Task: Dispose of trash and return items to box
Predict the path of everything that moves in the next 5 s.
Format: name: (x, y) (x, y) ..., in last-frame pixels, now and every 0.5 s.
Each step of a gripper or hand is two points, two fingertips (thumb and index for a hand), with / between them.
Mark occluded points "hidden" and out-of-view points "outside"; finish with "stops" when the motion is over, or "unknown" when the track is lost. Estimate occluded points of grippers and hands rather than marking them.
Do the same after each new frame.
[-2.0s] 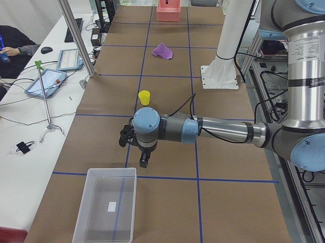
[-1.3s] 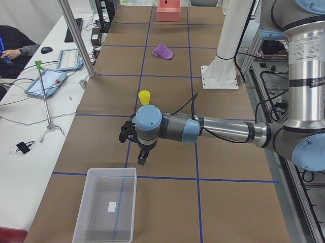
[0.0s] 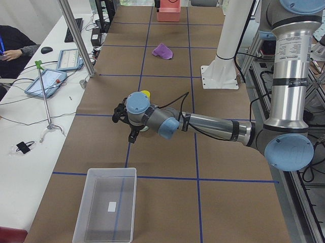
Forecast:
pale green bowl: (142, 125) (142, 125) (142, 125) (141, 124) (137, 129) (125, 146) (119, 169) (118, 195) (117, 221) (117, 228) (118, 228)
robot's left gripper: (134, 139)/(140, 124) (136, 138)/(141, 125) (136, 137)/(140, 126) (138, 131)/(139, 128) (134, 132)/(134, 131) (120, 150)/(120, 150) (103, 182)/(103, 181) (106, 215)/(107, 215) (113, 239)/(113, 239) outside/(111, 233) (95, 217)/(100, 195)
robot's right gripper: (158, 12)/(156, 7) (157, 20)/(156, 15) (157, 24)/(156, 18) stops

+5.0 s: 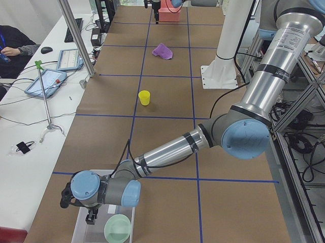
yellow cup: (144, 98) (144, 98) hidden hidden hidden (141, 97) (133, 106) (120, 141) (108, 175) (110, 190) (110, 191)
seated person's right-side hand: (3, 50)/(1, 53) (3, 50)/(1, 53) (3, 51)/(2, 55) (5, 52)/(4, 56) (8, 52)/(7, 56) (15, 51)/(15, 55) (23, 50)/(24, 55) (18, 52)/(20, 56) (14, 54)/(15, 58) (11, 47)/(14, 52) outside
seated person's left-side hand: outside outside outside outside outside (23, 63)/(26, 65) (26, 61)/(29, 62) outside outside (21, 59)/(25, 63) (20, 58)/(23, 62)
robot's left gripper: (95, 217)/(100, 195) (97, 157)/(102, 139) (124, 118)/(127, 105) (138, 109)/(141, 98) (141, 107)/(143, 97) (141, 101)/(142, 101) (128, 105)/(128, 104) (106, 138)/(107, 137) (105, 182)/(105, 181) (107, 199)/(108, 198) (109, 197)/(110, 195)

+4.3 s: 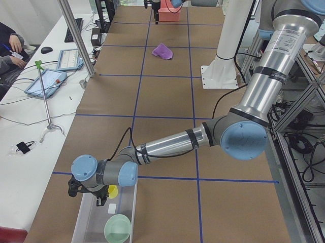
purple cloth: (162, 52) (162, 52) (162, 52) (162, 52) (162, 52) (162, 52) (162, 52) (161, 51) (160, 50) (161, 30) (161, 11)
seated person's left-side hand: (22, 60)/(26, 63) (20, 58)/(24, 62) (19, 57)/(22, 61) (17, 56)/(20, 60) outside outside outside outside outside outside outside
robot's left gripper: (107, 195)/(107, 195) (109, 198)/(109, 197) (106, 198)/(108, 187) (95, 180)/(98, 161) (97, 150)/(100, 132) (100, 150)/(103, 133) (101, 151)/(104, 133) stops
robot's right gripper: (157, 25)/(155, 19) (157, 25)/(155, 19) (157, 24)/(155, 19) (157, 26)/(157, 21) (163, 34)/(164, 28) (166, 45)/(168, 39) (163, 47)/(164, 43) (160, 47)/(162, 44) (158, 43)/(158, 42) (154, 28)/(154, 28) (157, 5)/(157, 5)

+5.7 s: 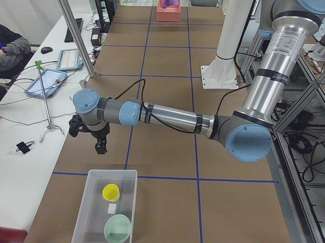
purple cloth: (171, 2) (170, 6) (169, 10) stops
robot's left gripper: (105, 152)/(108, 134) (106, 154)/(109, 136) (108, 155)/(110, 138) (131, 166)/(132, 148) (157, 175)/(156, 157) (155, 171)/(155, 152) (156, 165)/(156, 146) stops
robot's right gripper: outside outside (165, 1)/outside (160, 5)/(160, 1) (162, 6)/(162, 1) (165, 5)/(165, 0) (166, 2)/outside (166, 3)/outside (167, 3)/outside stops

